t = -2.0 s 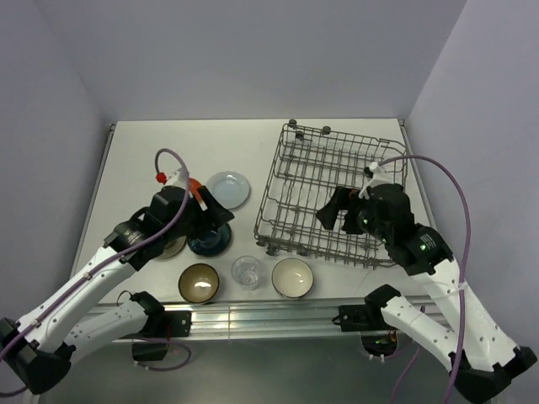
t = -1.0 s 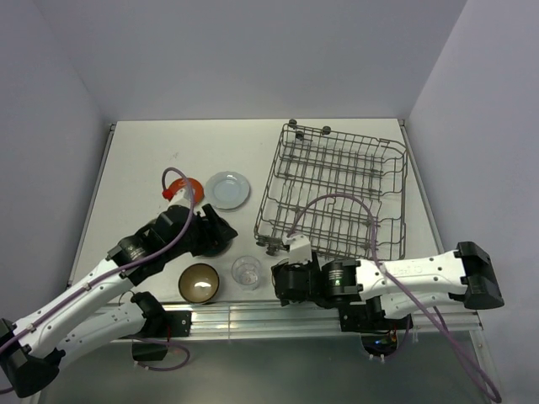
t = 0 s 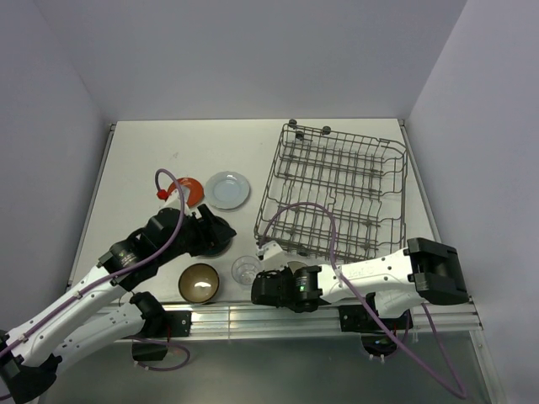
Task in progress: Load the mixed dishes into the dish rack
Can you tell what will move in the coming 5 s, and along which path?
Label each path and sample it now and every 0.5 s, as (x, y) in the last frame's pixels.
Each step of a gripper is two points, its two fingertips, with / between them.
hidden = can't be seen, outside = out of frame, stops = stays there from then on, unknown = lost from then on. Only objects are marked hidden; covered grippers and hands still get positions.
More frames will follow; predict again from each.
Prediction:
teal bowl with cream interior: (292, 280) (296, 277) (300, 268) (297, 270) (296, 273) (293, 279) (285, 276) (279, 274) stops
robot's left gripper: (216, 239)/(234, 231) (229, 243)/(247, 236) (256, 245)/(274, 236) (260, 251)/(277, 245) (257, 251)/(275, 250) (233, 243)/(251, 239) (226, 251)/(240, 248) (229, 262)/(241, 259) (246, 282)/(259, 281) (259, 286)/(263, 284) (257, 290)/(266, 282)
robot's right gripper: (277, 290)/(277, 290) (280, 289)/(280, 289) (288, 280)/(288, 280) (283, 280)/(283, 280) (284, 289)/(284, 289) (278, 295)/(278, 295) (270, 289)/(270, 289) (254, 297)/(272, 281) (278, 270)/(306, 262) (320, 248)/(347, 252) (315, 251)/(343, 254)

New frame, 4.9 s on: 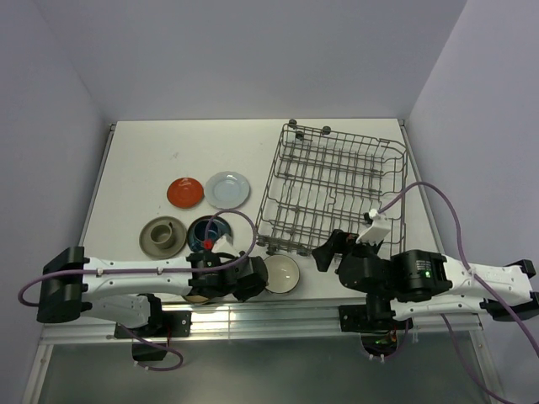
teal bowl with cream interior: (279, 274) (279, 274) (279, 274) (279, 280) (289, 280) (284, 259) (284, 258) (286, 259) (285, 259) (287, 260) (290, 256)
robot's left gripper: (257, 289)/(266, 282) (258, 292)/(267, 285) (262, 291)/(269, 286) (263, 291)/(263, 291) (267, 290)/(267, 290) (269, 258)/(269, 258) (270, 259)/(270, 259) (270, 257)/(270, 257) (269, 257)/(269, 257) (271, 257)/(271, 257) (272, 252)/(278, 252)
robot's right gripper: (314, 251)/(342, 254) (318, 251)/(345, 255) (318, 254)/(345, 257) (318, 254)/(345, 258) (319, 254)/(346, 256) (315, 251)/(331, 249) (289, 262)/(306, 255) (286, 262)/(303, 256) (285, 264)/(301, 260) (290, 263)/(303, 260) (293, 260)/(305, 257)

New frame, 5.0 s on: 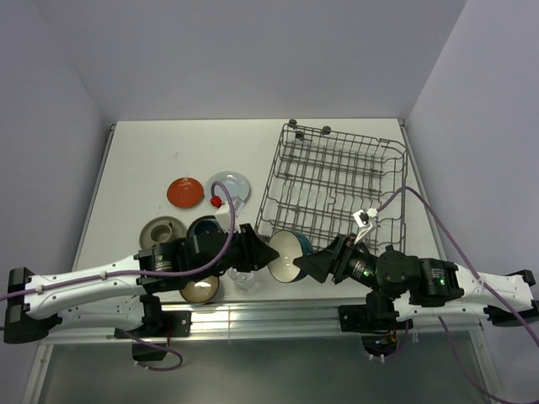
teal bowl with cream interior: (290, 256) (295, 253) (320, 215) (345, 177) (356, 176) (365, 175) (360, 168) hidden (356, 172) hidden (356, 172)
robot's left gripper: (272, 252)/(278, 252) (265, 245)/(279, 244) (254, 242)/(269, 239) (246, 240)/(261, 237) (247, 240)/(263, 238) (249, 248)/(264, 248) (248, 249)/(262, 248) (234, 246)/(251, 244) (206, 259)/(220, 252) (198, 261)/(209, 254) (206, 262)/(218, 255)
robot's right gripper: (293, 259)/(305, 257) (295, 258)/(311, 255) (311, 218)/(333, 221) (334, 168)/(359, 175) (346, 162)/(369, 164) (357, 168)/(377, 168) (353, 164)/(371, 162) (341, 171)/(363, 167) (328, 163)/(355, 164) (323, 182)/(356, 188) (335, 198)/(367, 205)

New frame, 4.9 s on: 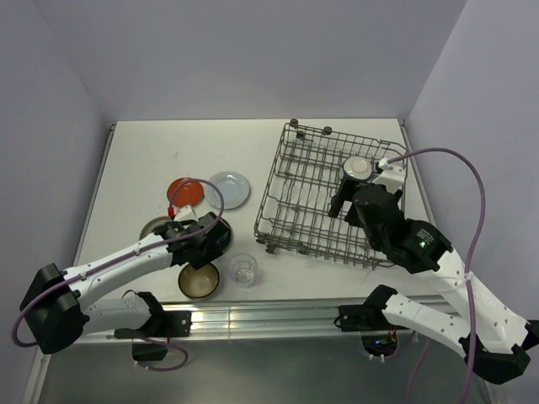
dark brown patterned bowl: (199, 280) (196, 281) (189, 283) (188, 278) (222, 247) (245, 233) (254, 231) (257, 233) (262, 233) (277, 219) hidden
robot's left gripper: (205, 261)/(217, 254) (204, 267)/(215, 261) (206, 273)/(212, 269) (200, 269)/(200, 268) (235, 234)/(235, 234) (253, 218)/(253, 218) (260, 217)/(260, 217) (261, 219)/(261, 219) (262, 221)/(267, 212) (214, 208)/(227, 188) (215, 254)/(228, 245)
robot's right gripper: (334, 198)/(366, 205) (339, 202)/(371, 210) (343, 203)/(373, 211) (338, 207)/(368, 214) (293, 223)/(316, 221) (259, 243)/(282, 233) (244, 246)/(269, 232) (247, 240)/(267, 229) (249, 241)/(271, 230) (263, 229)/(286, 221) (300, 166)/(326, 162)

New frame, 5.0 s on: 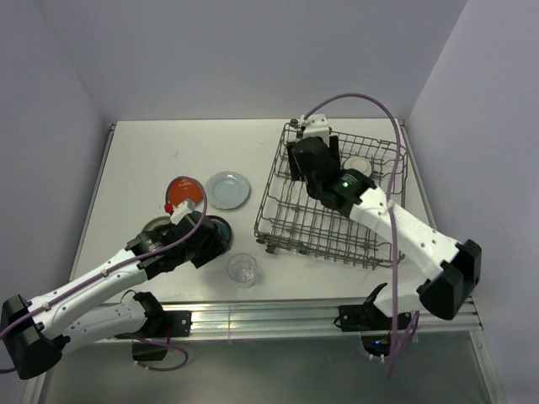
dark brown patterned bowl: hidden hidden (320, 151) (321, 157) (320, 160) stops
clear drinking glass: (243, 270) (243, 270) (244, 271) (245, 271) (243, 266) (240, 269) (259, 251) (279, 253) (280, 246) (280, 238) (282, 236)
robot's left gripper: (215, 254)/(228, 246) (215, 260)/(229, 252) (217, 266)/(231, 259) (220, 270)/(234, 263) (224, 270)/(232, 266) (227, 273)/(227, 273) (247, 252)/(247, 252) (267, 249)/(267, 249) (263, 235)/(263, 235) (270, 232)/(270, 232) (273, 234)/(273, 233)
robot's right gripper: (301, 162)/(326, 159) (309, 168)/(329, 161) (308, 153)/(327, 146) (311, 161)/(328, 154) (307, 160)/(328, 152) (298, 152)/(327, 148) (286, 213)/(309, 210) (292, 230)/(301, 222) (306, 239)/(301, 226) (300, 239)/(292, 227) (298, 236)/(290, 226)

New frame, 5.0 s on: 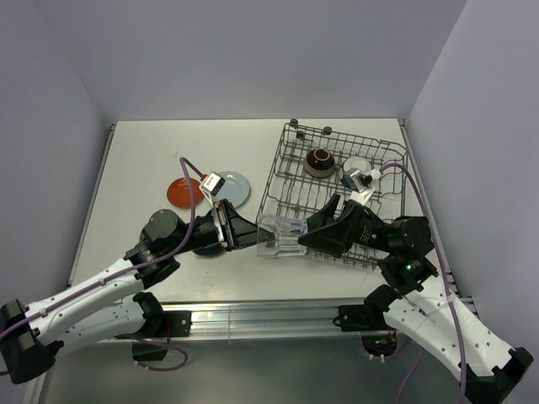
clear drinking glass: (282, 237) (299, 210) (361, 218) (364, 229) (361, 228) stops
dark blue cup: hidden (207, 234) (207, 234) (207, 234) (207, 234) (207, 234) (207, 234) (207, 234) (206, 232) (203, 215) (240, 208)
robot's left gripper: (273, 233)/(273, 233) (224, 214)/(240, 198) (198, 222)/(220, 204) (194, 213)/(214, 195) (197, 206)/(216, 188) (196, 213)/(214, 195) (196, 219)/(213, 201) (206, 228)/(221, 213) (217, 225)/(218, 225) (214, 206)/(215, 205) (247, 193)/(247, 192)
robot's right gripper: (297, 236)/(290, 227) (301, 207)/(316, 208) (354, 210)/(378, 218) (354, 219)/(377, 225) (351, 216)/(373, 222) (347, 211)/(376, 219) (343, 212)/(373, 220) (342, 211)/(374, 219) (343, 214)/(374, 221) (330, 215)/(361, 220) (296, 215)/(318, 211)

